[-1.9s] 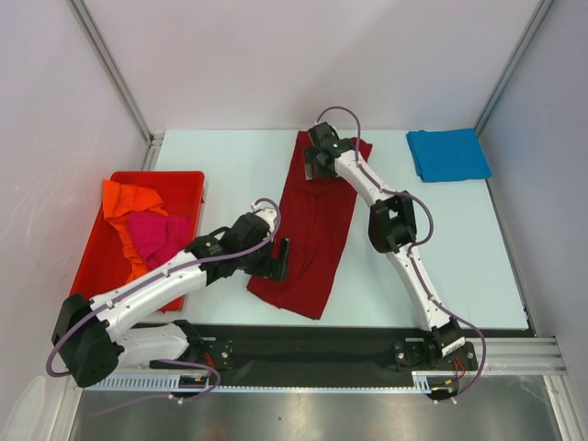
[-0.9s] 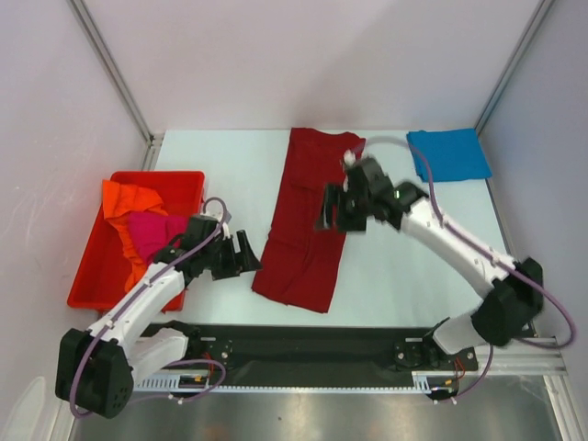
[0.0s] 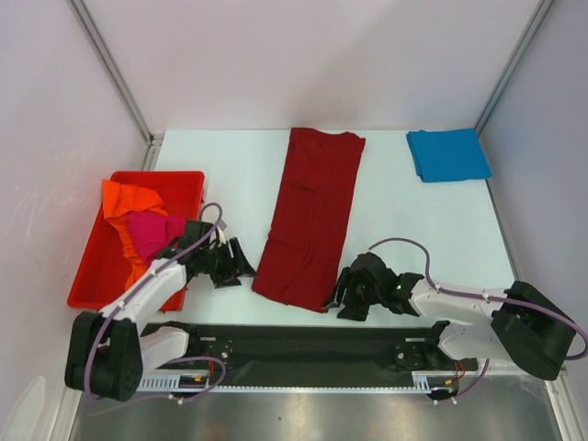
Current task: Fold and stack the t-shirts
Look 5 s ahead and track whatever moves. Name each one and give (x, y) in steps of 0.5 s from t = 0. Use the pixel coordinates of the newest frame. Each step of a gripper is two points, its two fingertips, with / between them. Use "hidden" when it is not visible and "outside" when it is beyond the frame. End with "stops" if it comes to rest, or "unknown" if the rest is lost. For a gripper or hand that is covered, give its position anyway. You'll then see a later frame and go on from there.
dark red t-shirt: (311, 220) (315, 220) (318, 221) (319, 222) (320, 222) (320, 224) (320, 226) (320, 229) (320, 230) (321, 218) (321, 206)
robot's left gripper: (240, 282)/(255, 275) (235, 280)/(252, 272) (247, 287)/(266, 280) (266, 304)/(277, 298) (274, 305)/(285, 298) (279, 304)/(284, 301) (274, 303)/(274, 303) (276, 312)/(276, 312) (279, 312)/(279, 312) (285, 279)/(286, 279) (286, 244)/(287, 244)
robot's right gripper: (323, 306)/(337, 315) (321, 307)/(325, 310) (350, 306)/(350, 306) (355, 311)/(355, 311) (355, 311)/(355, 311) (356, 313)/(356, 313) (358, 314)/(358, 314) (356, 318)/(356, 318) (361, 319)/(361, 319) (355, 281)/(355, 281) (357, 239)/(357, 239)

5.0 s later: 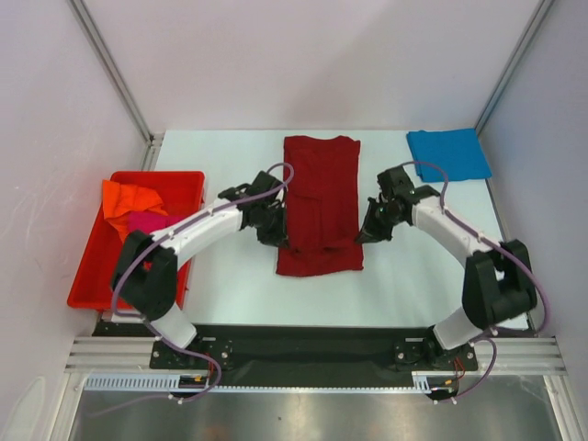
dark red t-shirt: (321, 207) (321, 199) (321, 196) (321, 194) (321, 193) (321, 193) (321, 193) (321, 193) (321, 194) (323, 207) (325, 215)
robot's left gripper: (286, 247)/(287, 247) (289, 212)/(291, 212) (287, 205)/(288, 205) (287, 201)/(288, 201) (278, 196)/(289, 193) (269, 236)/(283, 232) (278, 236)/(288, 233) (281, 239)/(288, 236) (283, 241)/(287, 239) (287, 263)/(287, 263) (275, 261)/(288, 258)
robot's right gripper: (357, 242)/(357, 242) (355, 208)/(355, 208) (354, 204)/(354, 204) (353, 199)/(353, 199) (351, 187)/(364, 194) (355, 231)/(371, 237) (353, 240)/(363, 244) (354, 243)/(364, 246) (356, 246)/(360, 247) (364, 259)/(364, 259) (361, 259)/(377, 263)

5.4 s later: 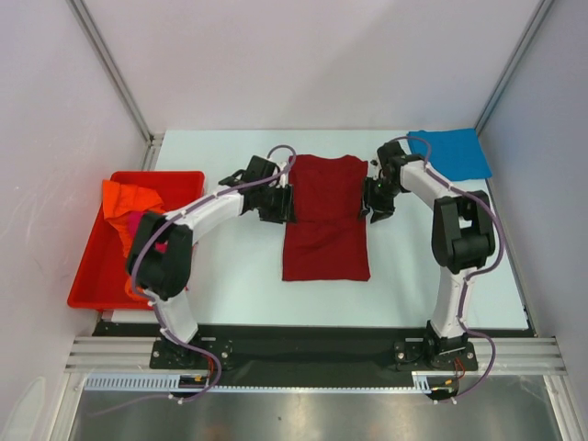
robot's left gripper: (283, 222)/(296, 222) (286, 218)/(294, 220) (292, 224)/(301, 225) (289, 225)/(296, 226) (296, 225)/(296, 225) (303, 216)/(303, 216) (294, 214)/(294, 214) (288, 213)/(288, 213) (288, 213)/(289, 213) (269, 216)/(289, 218) (268, 269)/(289, 269)
robot's right gripper: (360, 219)/(371, 221) (362, 217)/(372, 219) (363, 217)/(371, 219) (363, 217)/(371, 219) (359, 216)/(370, 218) (357, 218)/(364, 220) (363, 220)/(363, 220) (363, 218)/(363, 218) (365, 218)/(365, 218) (358, 220)/(375, 222) (354, 269)/(378, 274)

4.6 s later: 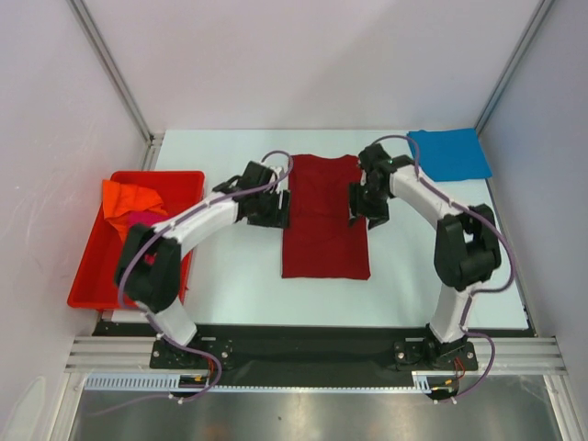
dark red t-shirt: (326, 219) (326, 219) (326, 219) (326, 219) (326, 219) (326, 225) (328, 221) (330, 211) (331, 204) (330, 197) (330, 196)
robot's left gripper: (269, 225)/(289, 227) (271, 272)/(292, 270) (277, 274)/(295, 269) (282, 278)/(296, 272) (287, 278)/(293, 275) (286, 283)/(286, 283) (278, 281)/(278, 281) (295, 202)/(295, 202) (309, 176)/(309, 176) (305, 172)/(305, 172) (300, 177)/(300, 177)
robot's right gripper: (351, 227)/(369, 228) (354, 272)/(378, 278) (358, 273)/(373, 283) (358, 270)/(368, 279) (363, 275)/(365, 277) (362, 285)/(362, 285) (364, 290)/(364, 290) (372, 205)/(372, 205) (372, 183)/(372, 183) (370, 177)/(370, 177) (367, 171)/(367, 171)

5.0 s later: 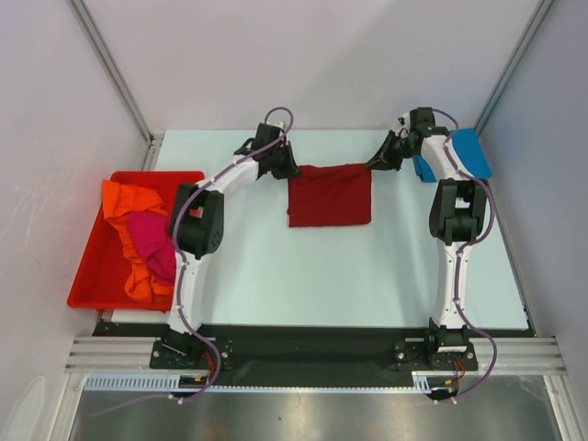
dark red t-shirt: (330, 196) (327, 190) (327, 190) (327, 190) (328, 188) (330, 179) stops
robot's left gripper: (299, 175)/(299, 175) (296, 166)/(296, 166) (278, 150)/(291, 146) (305, 179)/(308, 177) (310, 174)/(312, 172) (305, 158)/(307, 155) (304, 155)/(306, 150) (298, 155)/(306, 148) (315, 177)/(317, 175) (301, 201)/(304, 198) (310, 197)/(330, 204)
robot's right gripper: (367, 168)/(367, 168) (362, 170)/(363, 170) (360, 148)/(369, 157) (330, 169)/(331, 170) (336, 174)/(336, 174) (351, 158)/(351, 158) (366, 146)/(366, 146) (369, 147)/(369, 148) (337, 176)/(337, 176) (359, 196)/(359, 196) (379, 189)/(384, 195)

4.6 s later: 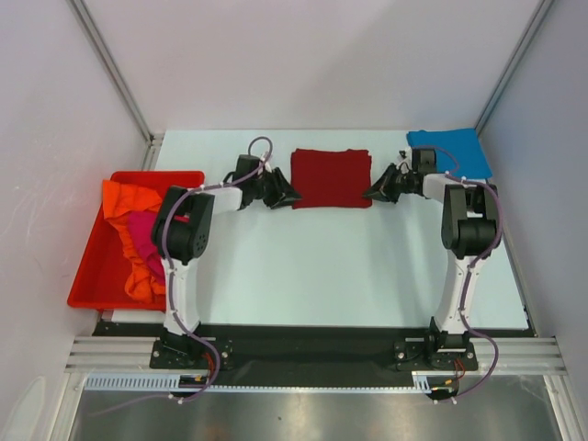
dark red t-shirt: (331, 178) (331, 178) (331, 178) (331, 178) (330, 178) (329, 178) (328, 178) (328, 177) (331, 177) (350, 177) (377, 175)
robot's left gripper: (295, 203)/(302, 198) (327, 200)/(347, 214) (345, 206)/(355, 228) (352, 200)/(356, 211) (352, 205)/(352, 205) (350, 198)/(350, 198) (349, 201)/(349, 201) (347, 199)/(347, 199) (345, 199)/(349, 206) (297, 194)/(311, 200) (279, 235)/(292, 241)
robot's right gripper: (364, 195)/(364, 195) (380, 190)/(386, 198) (394, 192)/(401, 201) (391, 196)/(399, 205) (378, 190)/(390, 210) (366, 178)/(377, 197) (355, 177)/(365, 194) (352, 178)/(361, 192) (355, 185)/(355, 185) (376, 166)/(376, 166) (404, 160)/(404, 160)

